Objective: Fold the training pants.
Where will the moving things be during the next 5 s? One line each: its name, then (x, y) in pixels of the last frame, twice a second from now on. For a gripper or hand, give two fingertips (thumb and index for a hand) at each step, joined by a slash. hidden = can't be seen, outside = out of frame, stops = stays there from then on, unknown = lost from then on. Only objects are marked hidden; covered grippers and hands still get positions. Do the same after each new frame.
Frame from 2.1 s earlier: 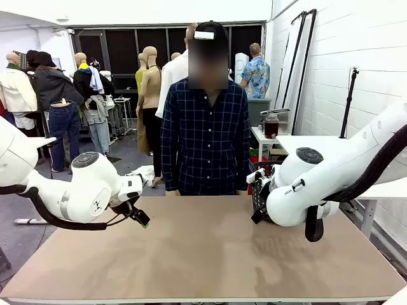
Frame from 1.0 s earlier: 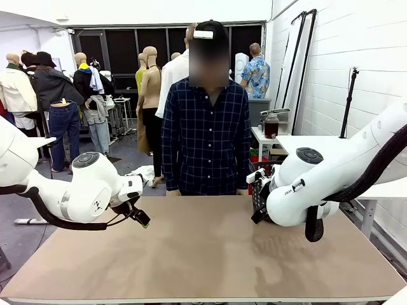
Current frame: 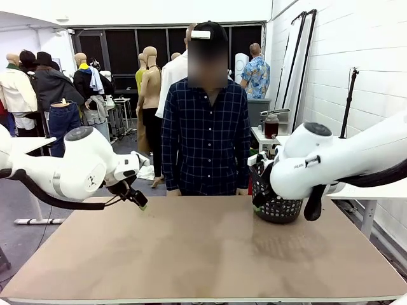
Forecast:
grey training pants: (279, 193) (279, 193) (279, 193) (279, 193) (279, 193) (279, 193) (279, 193) (278, 182) (273, 142) (259, 91) (205, 77)
hand on the left: (181, 200)/(176, 208) (182, 199)/(178, 207) (188, 196)/(184, 204) (207, 185)/(204, 189) (239, 159)/(238, 163) (268, 171)/(272, 174) (278, 183)/(282, 187) (288, 161)/(286, 168) (274, 84)/(273, 91) (246, 6)/(249, 12) outside
hand on the right: (237, 199)/(240, 207) (237, 199)/(241, 207) (238, 199)/(242, 207) (239, 198)/(243, 206) (241, 196)/(245, 204) (242, 194)/(246, 201) (240, 193)/(243, 198) (245, 190)/(248, 192) outside outside outside
robot's left gripper: (144, 208)/(127, 198) (138, 191)/(120, 182) (133, 184)/(114, 174) stops
robot's right gripper: (273, 197)/(256, 207) (276, 178)/(260, 188) (281, 167)/(264, 177) (287, 167)/(269, 178) stops

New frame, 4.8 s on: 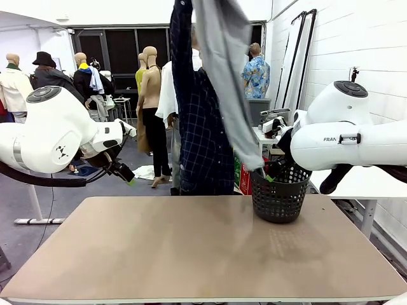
grey training pants: (228, 67) (172, 92) (182, 147) (196, 161) (204, 170) (203, 173) (202, 177) (201, 183) (198, 186) (197, 154) (196, 122)
hand on the left: outside outside (188, 90)/(190, 96) (184, 105)/(186, 113) (179, 116)/(182, 124) (175, 119)/(178, 127) (171, 123)/(174, 129) (170, 132)/(173, 138) (173, 137)/(174, 144) (163, 90)/(164, 97) (154, 43)/(155, 50)
hand on the right: outside (230, 130)/(237, 134) (212, 94)/(207, 103) (214, 106)/(211, 111) (217, 116)/(215, 120) (221, 123)/(218, 128) (224, 130)/(222, 137) (227, 141)/(225, 149) (228, 145)/(226, 153) (234, 97)/(232, 104) (240, 49)/(238, 55)

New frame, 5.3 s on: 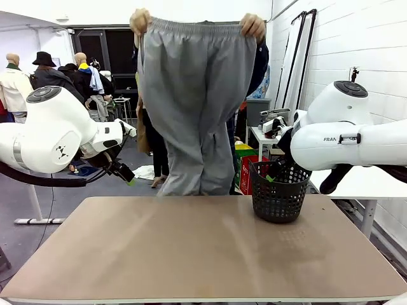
grey training pants: (195, 103) (194, 115) (193, 126) (193, 127) (196, 142) (198, 151) (201, 145) (200, 141) (194, 138) (190, 129) (183, 115)
hand on the left: (148, 15)/(149, 22) (144, 26)/(145, 33) (142, 40)/(143, 46) (145, 49)/(150, 44) (166, 63)/(171, 59) (181, 71)/(184, 70) (179, 66)/(183, 66) (181, 62)/(185, 65) (189, 59)/(193, 66) (196, 44)/(200, 51) (189, 22)/(192, 29)
hand on the right: (244, 20)/(241, 26) (240, 33)/(236, 42) (238, 47)/(234, 56) (235, 43)/(224, 54) (220, 64)/(207, 73) (211, 76)/(198, 84) (214, 66)/(204, 74) (215, 69)/(207, 76) (214, 94)/(205, 100) (216, 125)/(205, 136) (204, 166)/(196, 178)

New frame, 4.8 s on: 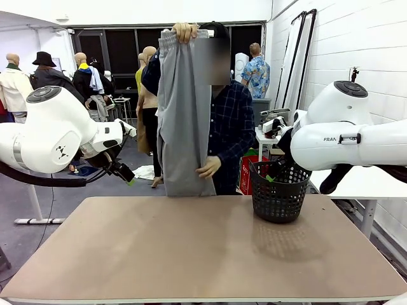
grey training pants: (185, 121) (179, 107) (180, 110) (186, 130) (195, 146) (199, 152) (195, 155) (192, 155) (192, 151) (195, 149) (198, 149)
hand on the left: (192, 30)/(195, 37) (184, 11)/(187, 17) (176, 15)/(180, 20) (189, 45)/(192, 51) (192, 74)/(194, 81) (183, 90)/(187, 96) (185, 97)/(188, 104) (192, 98)/(195, 106) (197, 91)/(199, 101) (202, 87)/(203, 99) (205, 88)/(206, 99)
hand on the right: (206, 159)/(196, 170) (202, 177)/(195, 189) (214, 187)/(211, 197) (214, 144)/(213, 155) (212, 80)/(203, 82) (212, 85)/(204, 88) (204, 90)/(195, 96) (219, 125)/(217, 135) outside outside outside

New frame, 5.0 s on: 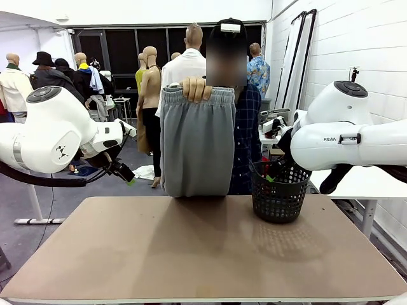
hand on the left: (205, 88)/(206, 99) (203, 90)/(204, 102) (204, 98)/(204, 111) (202, 93)/(202, 105) (204, 93)/(204, 105) (207, 93)/(207, 104) (207, 95)/(207, 107) stops
robot's left gripper: (131, 183)/(113, 172) (131, 183)/(113, 172) (119, 186)/(109, 168) (116, 184)/(116, 163) (117, 183)/(117, 162) (117, 179)/(119, 158) (130, 176)/(134, 155) (139, 172)/(142, 151) (146, 168)/(148, 148) (145, 168)/(146, 148) (158, 162)/(158, 142)
robot's right gripper: (287, 168)/(269, 179) (287, 167)/(269, 179) (280, 160)/(270, 177) (268, 161)/(266, 180) (266, 159)/(265, 179) (264, 157)/(262, 177) (251, 155)/(250, 174) (247, 147)/(245, 167) (245, 145)/(242, 164) (246, 146)/(243, 165) (237, 143)/(235, 160)

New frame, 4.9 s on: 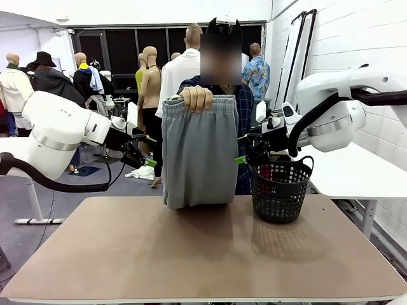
robot's left gripper: (156, 163)/(156, 143) (162, 162)/(163, 142) (168, 158)/(167, 138) (174, 155)/(175, 136) (177, 148)/(177, 130) (182, 145)/(182, 129) (185, 140)/(185, 125) (190, 138)/(189, 124) (191, 134)/(191, 126) (192, 133)/(192, 132) (193, 140)/(193, 140)
robot's right gripper: (237, 143)/(235, 160) (236, 143)/(234, 160) (234, 141)/(233, 158) (232, 135)/(231, 153) (229, 128)/(228, 146) (224, 125)/(222, 142) (220, 124)/(218, 140) (220, 123)/(218, 138) (216, 125)/(215, 132) (215, 130)/(214, 131) (215, 135)/(215, 135)

